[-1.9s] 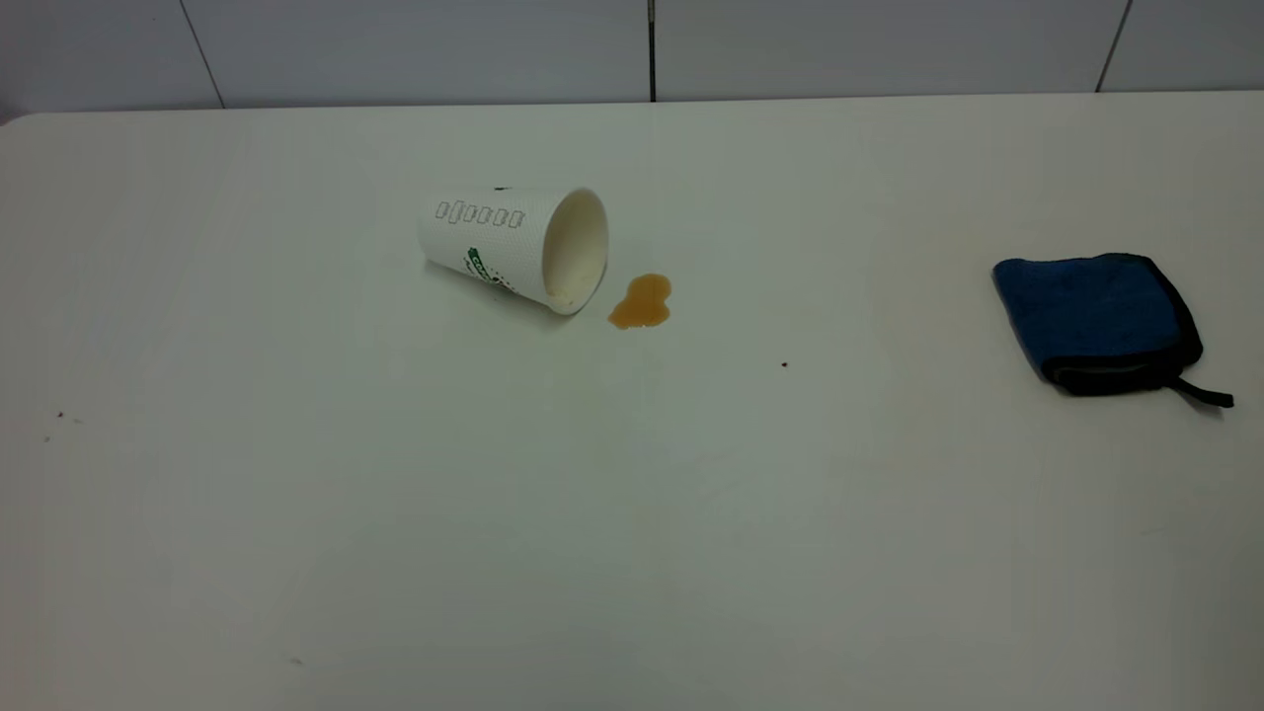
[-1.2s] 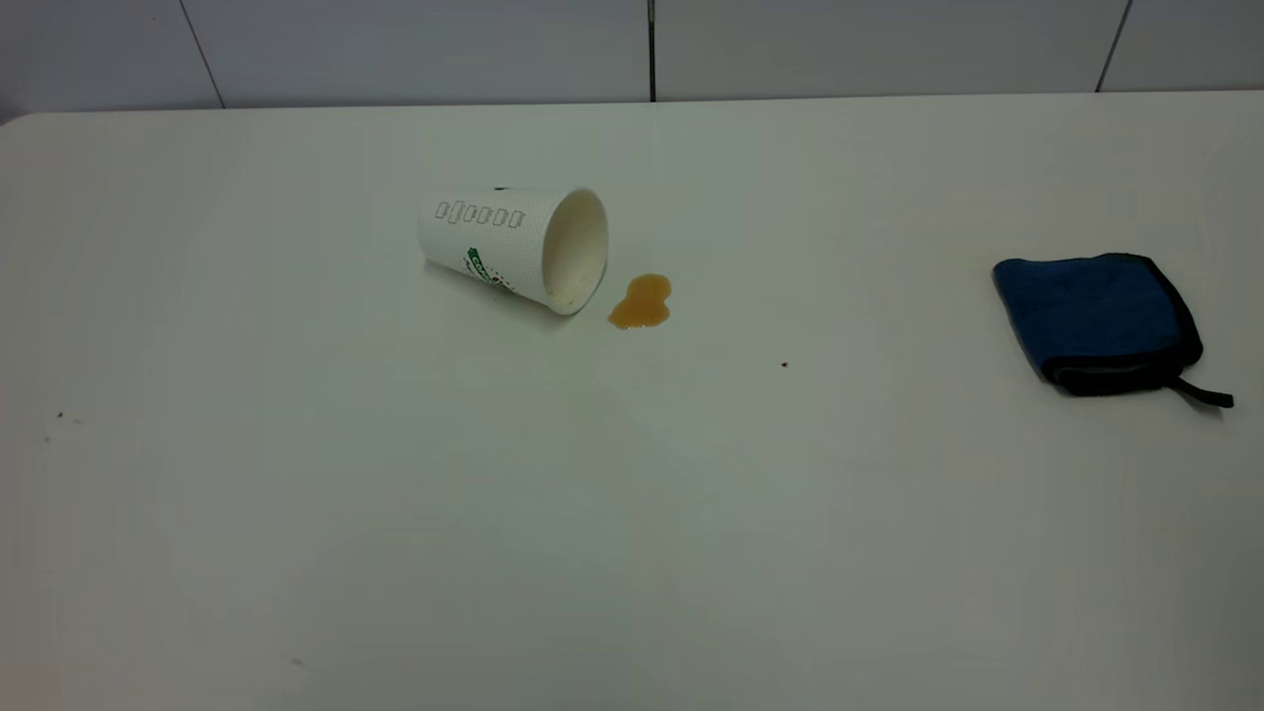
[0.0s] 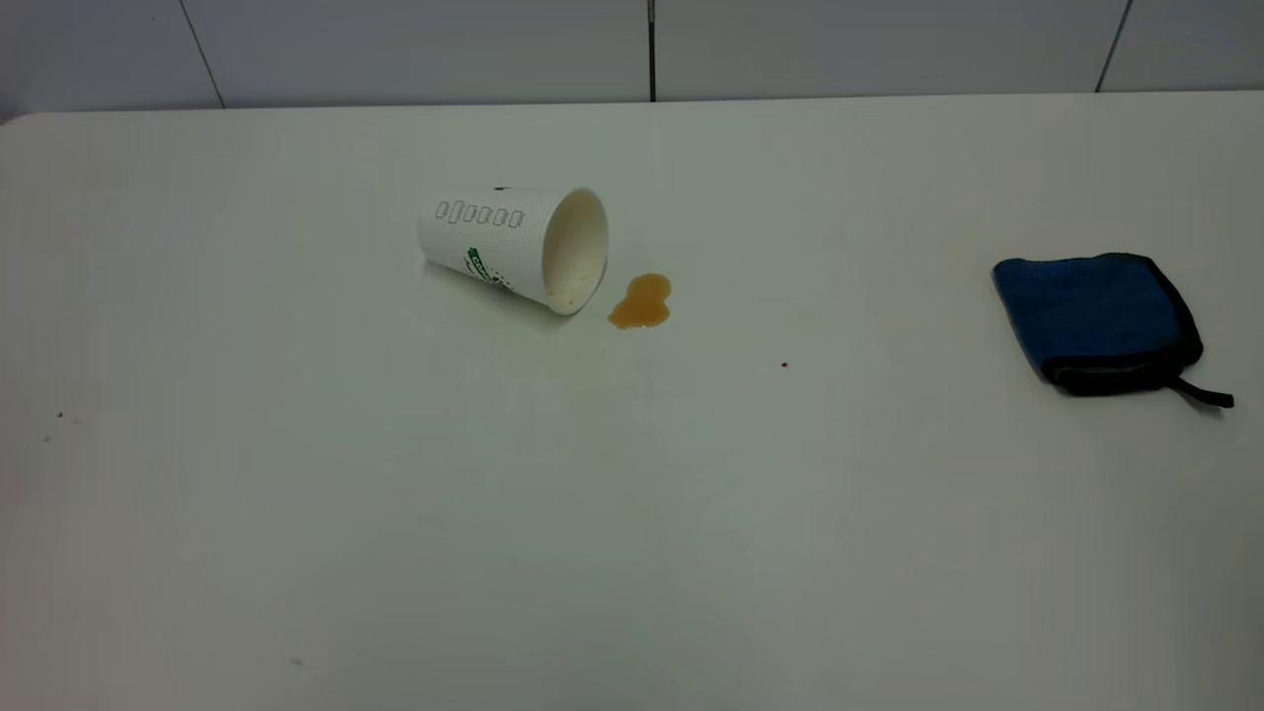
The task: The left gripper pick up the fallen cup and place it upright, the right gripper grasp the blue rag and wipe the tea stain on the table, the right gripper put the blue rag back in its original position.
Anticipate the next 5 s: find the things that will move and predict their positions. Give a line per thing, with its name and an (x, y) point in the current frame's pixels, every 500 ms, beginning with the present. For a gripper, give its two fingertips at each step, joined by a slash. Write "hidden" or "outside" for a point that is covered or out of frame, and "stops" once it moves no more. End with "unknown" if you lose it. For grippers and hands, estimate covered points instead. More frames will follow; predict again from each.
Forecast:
white paper cup: (513, 247) (513, 247) (513, 247) (513, 247) (513, 247) (512, 246) (509, 246) (506, 245) (491, 223) (475, 201) (465, 196)
robot's left gripper: outside outside (146, 59)/(240, 111) (458, 162)/(531, 213) (533, 136)/(599, 191) (522, 167)/(583, 224) (505, 184)/(564, 239) (489, 197)/(537, 242) (484, 130)/(485, 131) (382, 129)/(383, 130) (410, 193)/(411, 193)

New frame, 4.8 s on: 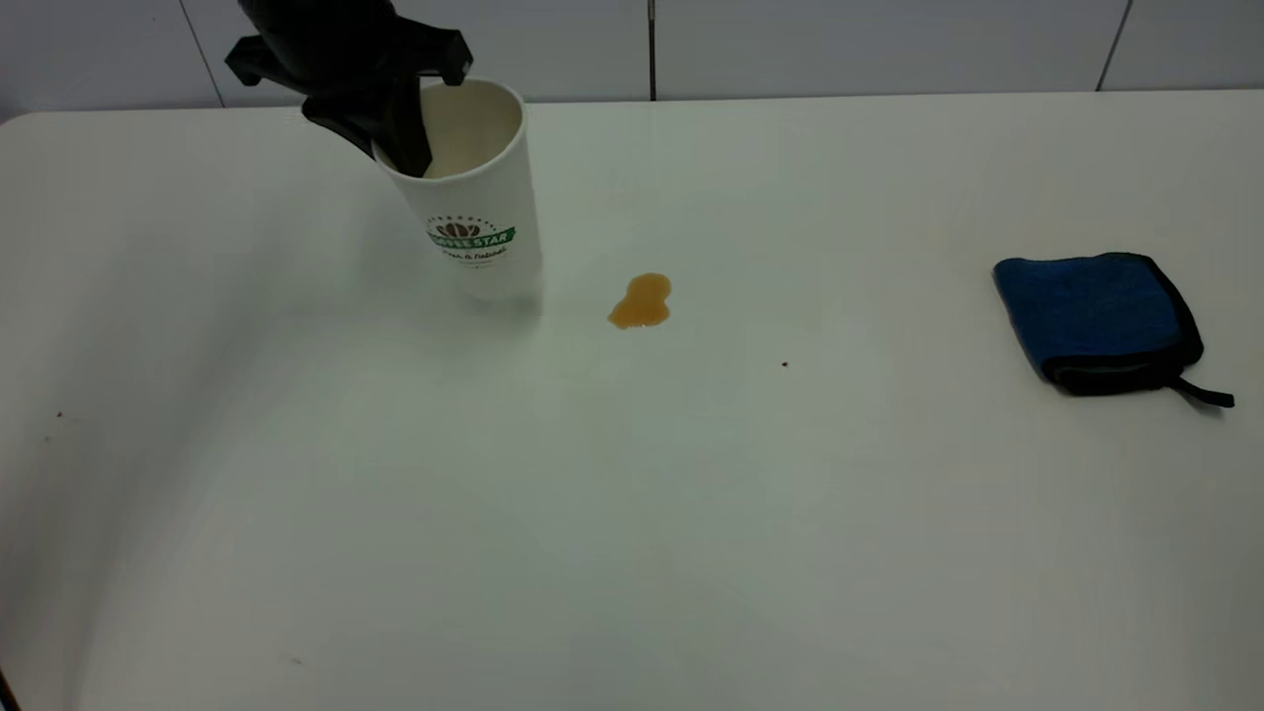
white paper cup: (466, 188) (464, 209) (461, 230) stops
robot's left gripper: (420, 165)/(421, 165) (414, 221)/(414, 221) (413, 229)/(415, 229) (390, 219)/(447, 222) (362, 113)/(435, 114) outside outside outside outside outside outside

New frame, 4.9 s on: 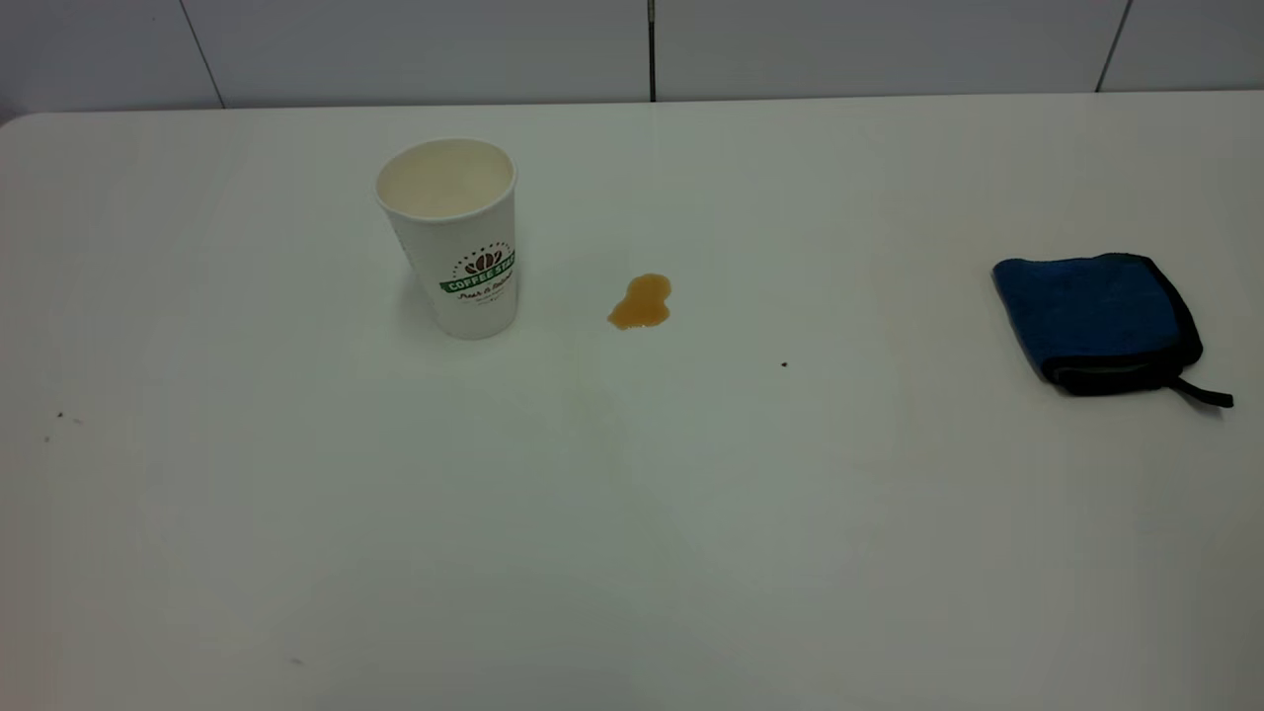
blue rag with black trim: (1100, 322) (1100, 322) (1100, 322) (1100, 322) (1100, 322) (1100, 322) (1100, 322) (1086, 316) (964, 283) (733, 257) (670, 302)
robot's right gripper: outside outside outside (1226, 123)/outside (1013, 239)/(1090, 232) (989, 293)/(1054, 270) (1055, 305)/(1122, 283) (1065, 333)/(1102, 321) (941, 277)/(945, 275) (702, 238)/(705, 235) (620, 316)/(622, 314)

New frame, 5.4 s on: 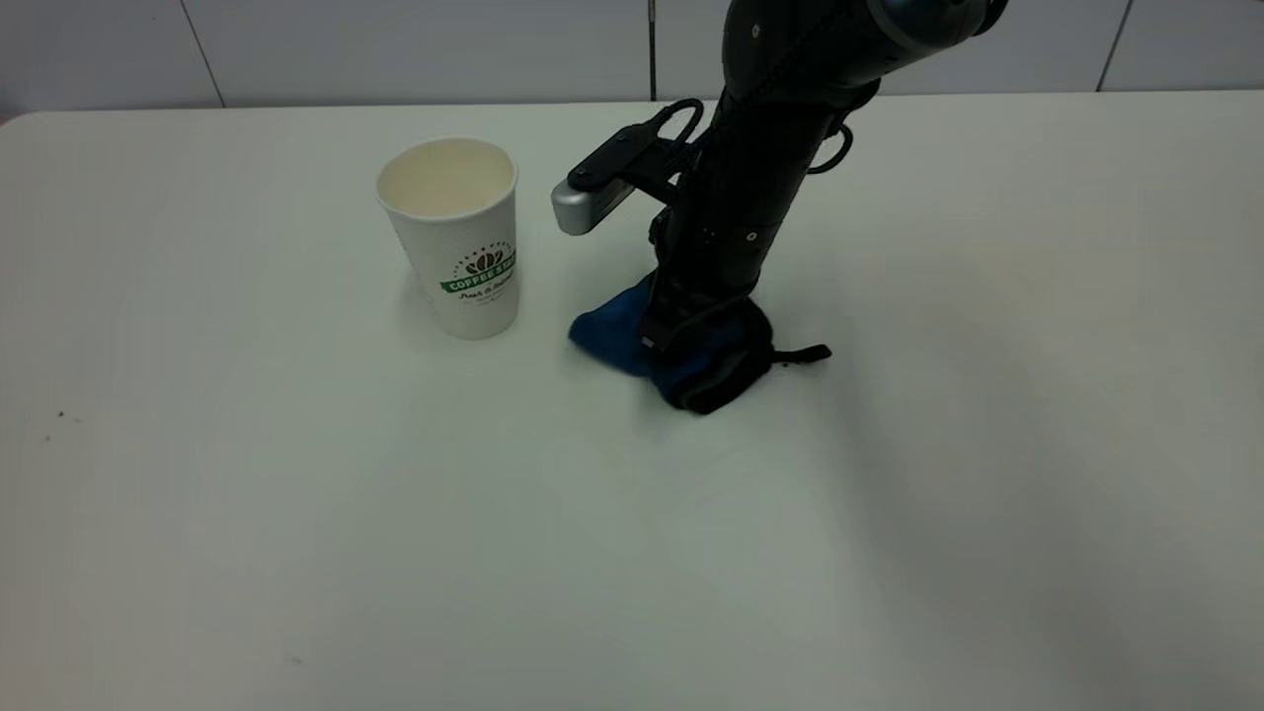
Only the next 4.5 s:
blue rag with black trim: (681, 342) (762, 262) (756, 340) (956, 328) (978, 317) (999, 307) (1017, 298) stops
robot's right gripper: (687, 355)/(690, 352) (737, 250)/(740, 248) (718, 370)/(721, 368) (955, 326)/(959, 325) (989, 282)/(1050, 264) outside outside outside outside outside

